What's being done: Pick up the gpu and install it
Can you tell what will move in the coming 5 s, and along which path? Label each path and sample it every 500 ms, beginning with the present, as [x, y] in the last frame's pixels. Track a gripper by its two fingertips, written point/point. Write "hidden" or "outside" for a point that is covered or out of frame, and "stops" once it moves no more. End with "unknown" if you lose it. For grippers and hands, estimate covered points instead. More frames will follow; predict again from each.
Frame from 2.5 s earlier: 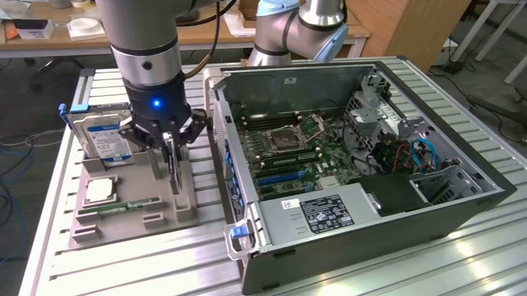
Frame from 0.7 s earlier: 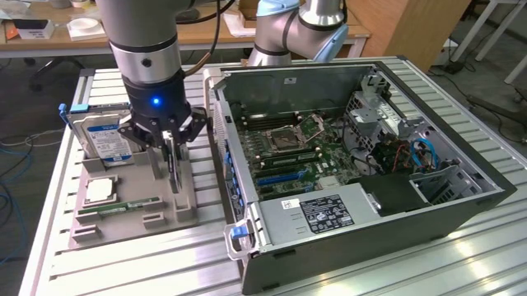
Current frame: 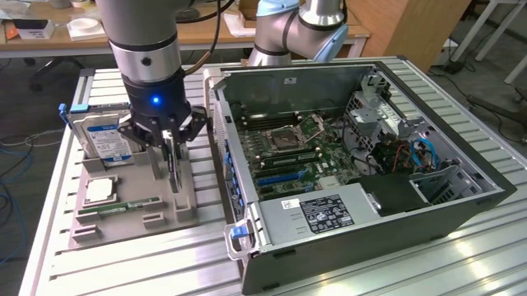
slim graphics card: [173, 162] [173, 161] [173, 161] [173, 159] [172, 158] [172, 156] [172, 155] [171, 155] stops
gripper: [179, 156]/[169, 157] [179, 155]/[169, 157] [178, 155]/[169, 156] [178, 154]/[169, 155] [178, 152]/[168, 154] [178, 151]/[168, 152] [177, 149]/[168, 151] [177, 148]/[168, 150] stops

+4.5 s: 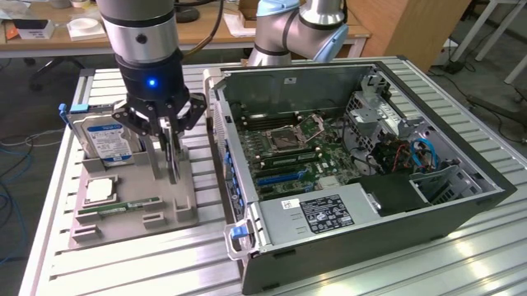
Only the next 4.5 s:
slim graphics card: [171, 152] [171, 151] [170, 149] [170, 147] [170, 146] [170, 144] [169, 143] [169, 141] stops
gripper: [177, 146]/[167, 147] [177, 145]/[167, 146] [176, 143]/[166, 144] [176, 141]/[166, 143] [176, 140]/[165, 141] [175, 138]/[165, 140] [175, 137]/[165, 138] stops

